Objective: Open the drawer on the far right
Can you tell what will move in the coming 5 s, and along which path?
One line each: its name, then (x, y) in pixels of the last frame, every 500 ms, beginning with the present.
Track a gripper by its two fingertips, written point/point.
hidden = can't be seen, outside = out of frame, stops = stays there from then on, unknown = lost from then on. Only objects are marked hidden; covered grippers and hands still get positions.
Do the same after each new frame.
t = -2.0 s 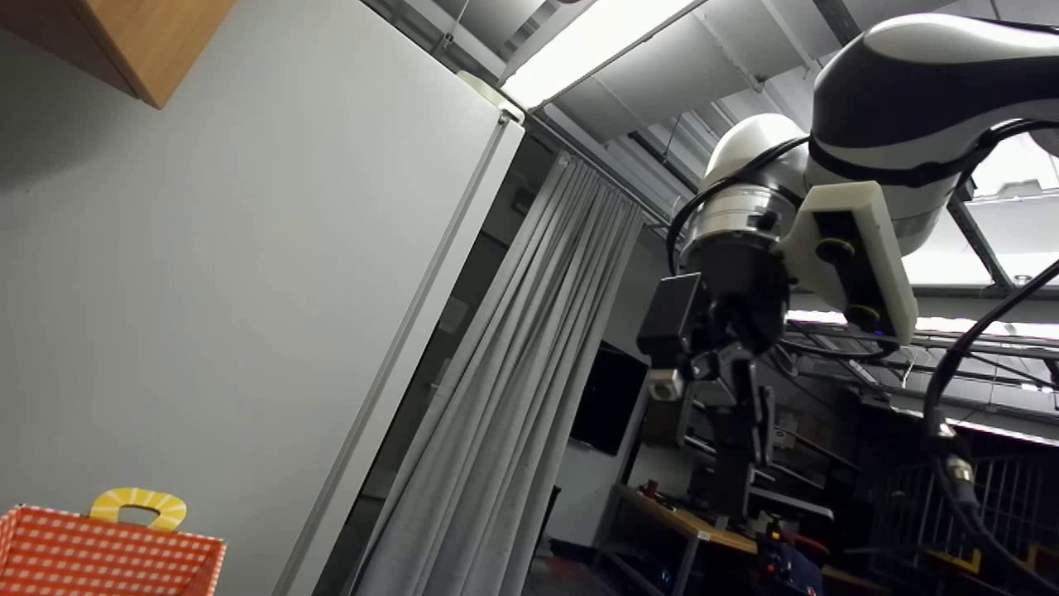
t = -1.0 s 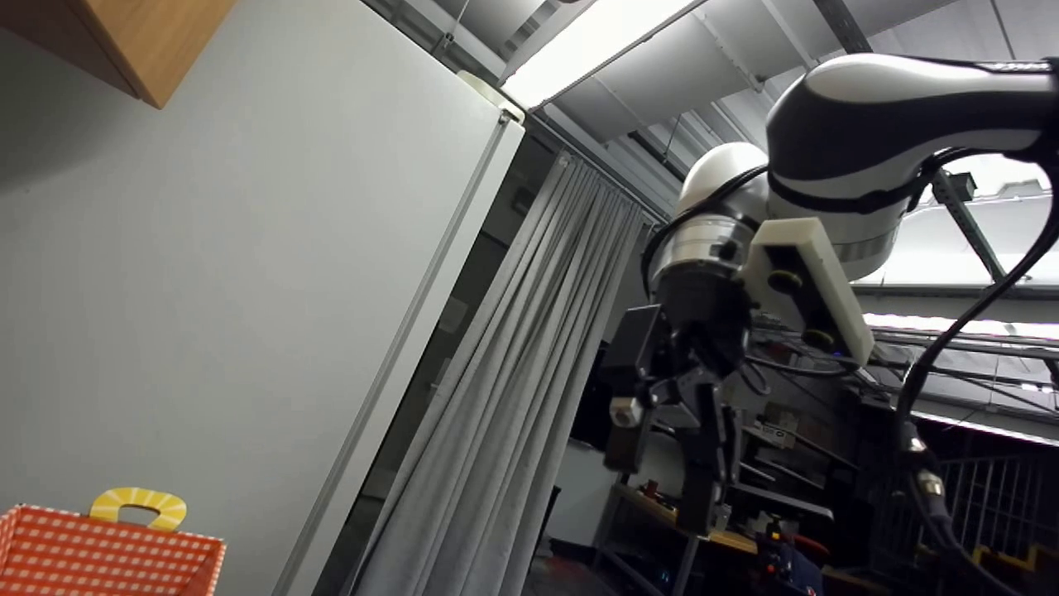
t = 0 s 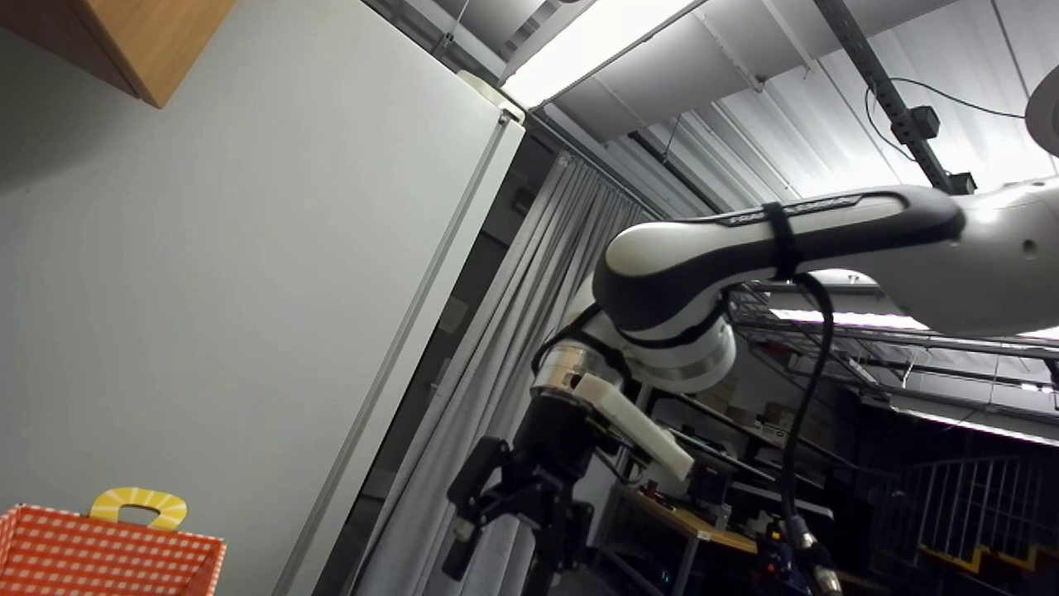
gripper: outside/(457, 576) outside outside outside outside outside outside outside outside outside outside

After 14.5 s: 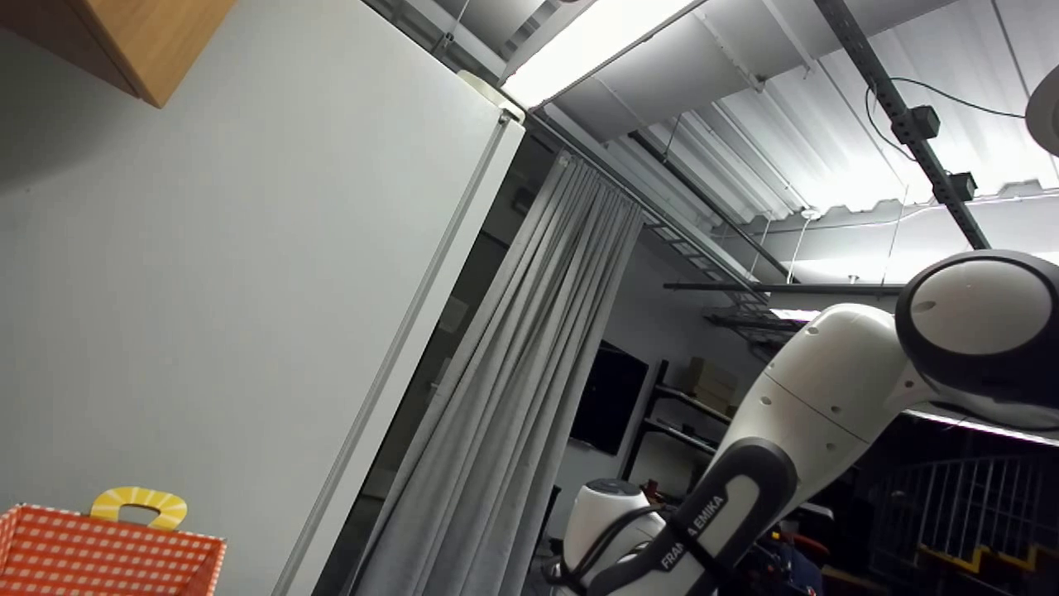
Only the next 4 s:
gripper: outside outside outside outside outside (404, 575)/(403, 575) (407, 551)/(376, 556) (420, 533)/(366, 538) (420, 531)/(366, 535)

